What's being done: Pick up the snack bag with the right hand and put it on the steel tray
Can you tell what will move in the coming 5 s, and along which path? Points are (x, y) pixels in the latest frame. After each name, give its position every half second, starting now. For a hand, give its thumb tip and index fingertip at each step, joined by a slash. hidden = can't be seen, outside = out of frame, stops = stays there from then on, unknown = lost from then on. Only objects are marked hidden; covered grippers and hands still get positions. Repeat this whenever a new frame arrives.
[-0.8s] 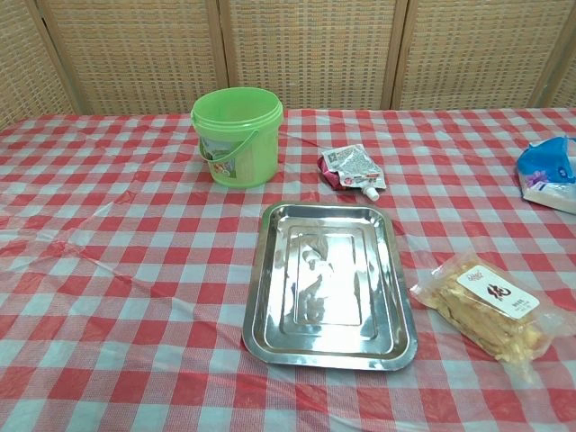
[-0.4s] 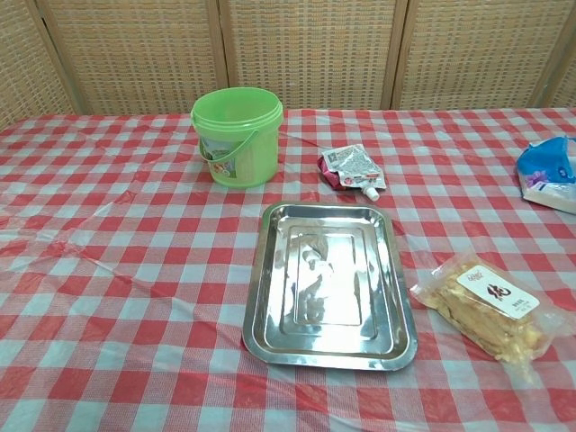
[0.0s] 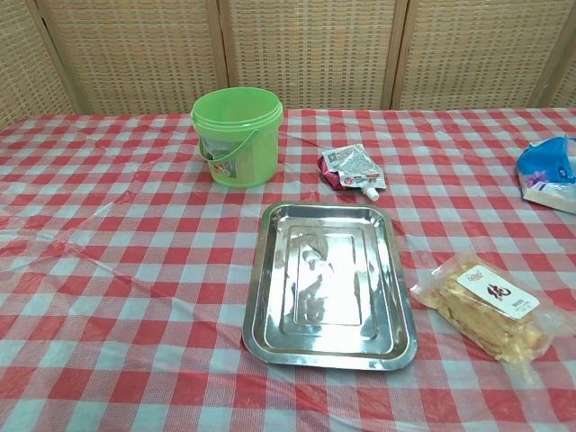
clear snack bag: (491, 311) (491, 311) (491, 311) (491, 311) (491, 312) (489, 312) (497, 317) (486, 312) (458, 262) (409, 219) (343, 209)
right robot hand: outside outside outside (543, 310)/(452, 192) (510, 337)/(416, 226) (498, 347)/(416, 250) (500, 359)/(449, 298) (489, 335)/(450, 280) (460, 286)/(423, 232) (408, 243)/(374, 190) (345, 223)/(310, 175)

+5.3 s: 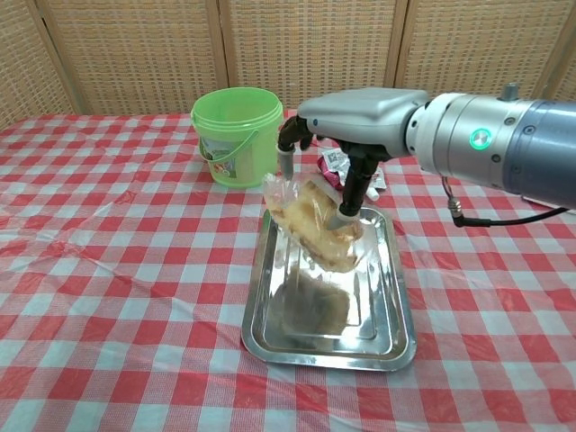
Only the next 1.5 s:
clear snack bag: (318, 222) (310, 235) (302, 247) (296, 257)

